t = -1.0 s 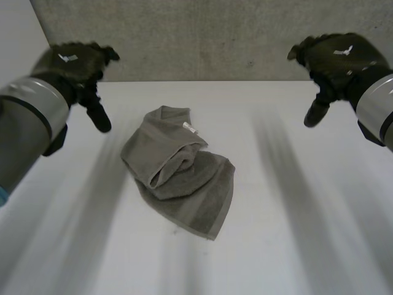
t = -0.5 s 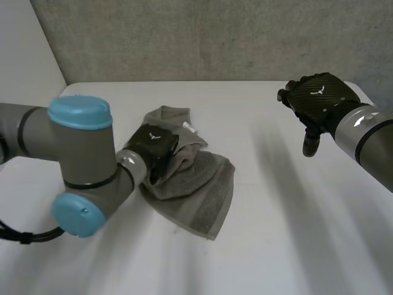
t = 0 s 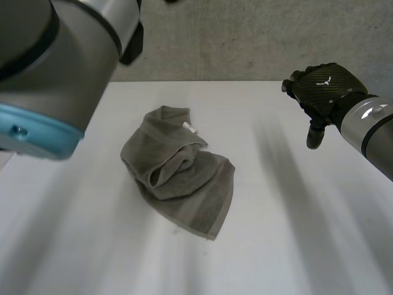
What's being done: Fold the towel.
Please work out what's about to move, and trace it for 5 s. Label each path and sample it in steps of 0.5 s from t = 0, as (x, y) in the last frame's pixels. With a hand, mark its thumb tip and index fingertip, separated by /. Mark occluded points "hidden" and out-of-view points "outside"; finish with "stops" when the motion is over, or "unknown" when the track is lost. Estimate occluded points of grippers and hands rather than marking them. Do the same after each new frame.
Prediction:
gray towel: (179, 170) (179, 170) (191, 183) (204, 197) (213, 205) (216, 206) (204, 198) (216, 193) (218, 118) (221, 43) (212, 82)
left hand: (173, 1)/(184, 0) (161, 181)/(176, 157) (164, 178)/(178, 139) (168, 175)/(181, 120) (165, 172)/(175, 121) (151, 168)/(157, 152) (112, 179)/(119, 167) (127, 193)/(142, 133) outside outside outside
right hand: (312, 146)/(284, 90) (309, 151)/(281, 94) (306, 152)/(279, 95) (303, 153)/(276, 96) (295, 172)/(268, 116) (280, 218)/(249, 163) (208, 208)/(179, 170) (218, 165)/(200, 146) outside outside outside

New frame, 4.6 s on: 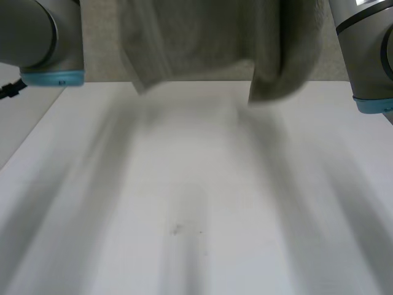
gray towel: (221, 28) (209, 96) (198, 164) (196, 164) (196, 160) (198, 149) (199, 139) (201, 175) (203, 224) (195, 155) (187, 86)
left hand: outside outside (90, 162)/(98, 144) (85, 164)/(94, 145) (80, 163)/(89, 143) (74, 158)/(83, 138) (69, 153)/(77, 132) (82, 159)/(91, 140) (101, 168)/(111, 152) outside outside
right hand: outside outside (262, 173)/(229, 123) (249, 172)/(224, 139) (247, 163)/(228, 142) (263, 142)/(245, 125) (279, 122)/(262, 107) (296, 146)/(275, 133) (313, 182)/(286, 169) outside outside

